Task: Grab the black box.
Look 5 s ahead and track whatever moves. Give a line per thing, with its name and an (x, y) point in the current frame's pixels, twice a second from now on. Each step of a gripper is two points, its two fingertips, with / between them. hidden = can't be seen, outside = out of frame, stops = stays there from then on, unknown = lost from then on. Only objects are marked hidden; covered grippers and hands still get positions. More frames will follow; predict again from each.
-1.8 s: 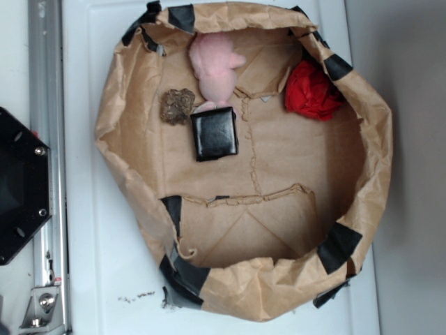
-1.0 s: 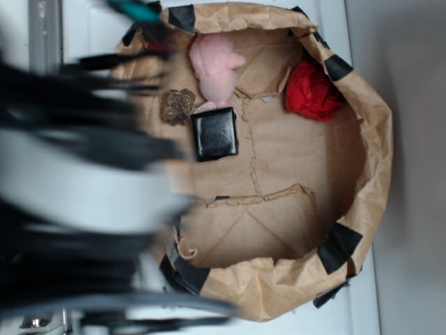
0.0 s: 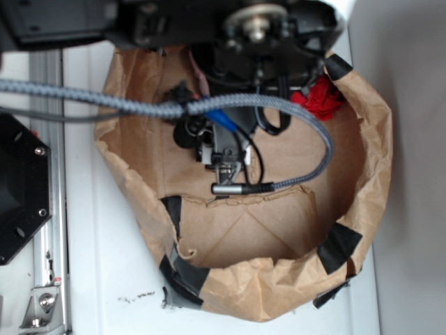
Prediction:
black box: (215, 134) (215, 134) (215, 134) (215, 134) (215, 134) (215, 134) (215, 134) (215, 134) (206, 155) (206, 167) (224, 167)
robot's right gripper: (223, 58)/(224, 141) (224, 58)/(226, 140) (230, 88)/(236, 156) (228, 79)/(231, 143) (214, 78)/(212, 141) (214, 74)/(215, 137) (212, 91)/(212, 151) (206, 114)/(201, 174) (189, 144)/(176, 203) (198, 155)/(187, 214) (222, 152)/(216, 212)

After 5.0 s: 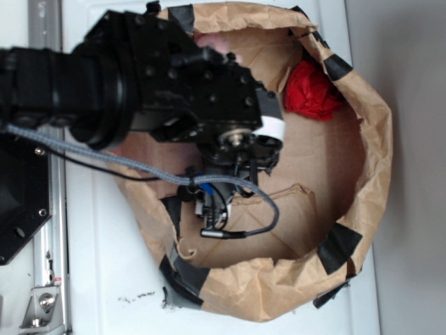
black box: (224, 167) (226, 167) (227, 167) (228, 168) (229, 169) (229, 169) (229, 169) (232, 170) (237, 172) (246, 174) (259, 174)
robot's right gripper: (222, 152)/(216, 212) (237, 147)/(232, 209) (241, 125)/(239, 186) (241, 108)/(241, 168) (238, 122)/(239, 182) (237, 142)/(238, 202) (212, 168)/(206, 228) (217, 176)/(209, 236) (219, 174)/(211, 234) (229, 176)/(225, 236) (243, 174)/(244, 233)

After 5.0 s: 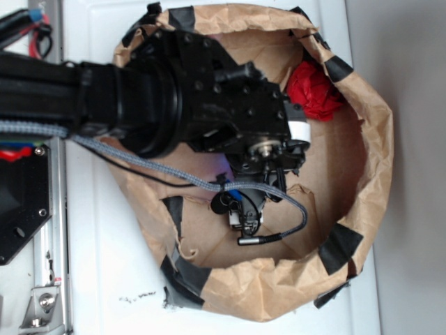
black box: (259, 174) (262, 174) (262, 173) (258, 170) (254, 167) (254, 167) (254, 167) (254, 167) (252, 162) (249, 151) (245, 140)
robot's right gripper: (243, 174)/(244, 233) (245, 176)/(246, 231) (231, 165)/(228, 222) (236, 159)/(238, 224) (252, 154)/(256, 218) (257, 157)/(262, 219) (254, 162)/(263, 221) (251, 161)/(259, 220) (247, 165)/(255, 219) (242, 165)/(250, 219) (230, 155)/(237, 219)

